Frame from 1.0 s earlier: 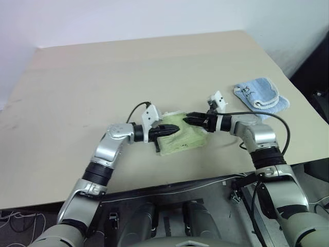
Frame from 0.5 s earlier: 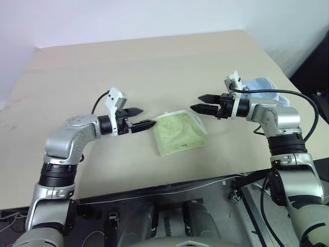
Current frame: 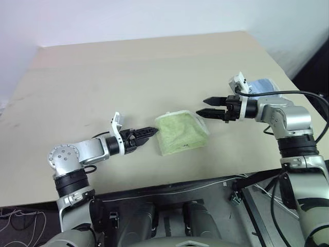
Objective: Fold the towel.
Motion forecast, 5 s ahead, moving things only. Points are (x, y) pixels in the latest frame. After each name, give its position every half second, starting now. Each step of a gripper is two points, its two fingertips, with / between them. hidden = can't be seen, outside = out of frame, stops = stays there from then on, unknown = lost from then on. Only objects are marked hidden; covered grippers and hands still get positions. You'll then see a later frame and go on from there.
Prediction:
light green towel: (181, 132) (183, 132) (186, 131) (187, 128) (182, 125) (158, 115) (57, 62) (43, 82) (44, 103) (47, 109) (49, 108)
left gripper: (159, 130)/(150, 138) (170, 127)/(163, 140) (180, 129)/(175, 143) (184, 126)/(179, 137) (176, 128)/(175, 130) (155, 114)/(154, 116) (58, 60)/(60, 64) (46, 82)/(49, 86) (48, 106)/(50, 110) (53, 112)/(53, 124) (83, 125)/(70, 126)
right gripper: (195, 112)/(203, 101) (202, 118)/(207, 103) (202, 116)/(209, 102) (203, 114)/(211, 101) (204, 113)/(213, 100) (202, 112)/(211, 100) (193, 110)/(202, 97) (194, 111)/(203, 98) (196, 114)/(205, 100) (196, 112)/(203, 99) (196, 112)/(203, 98)

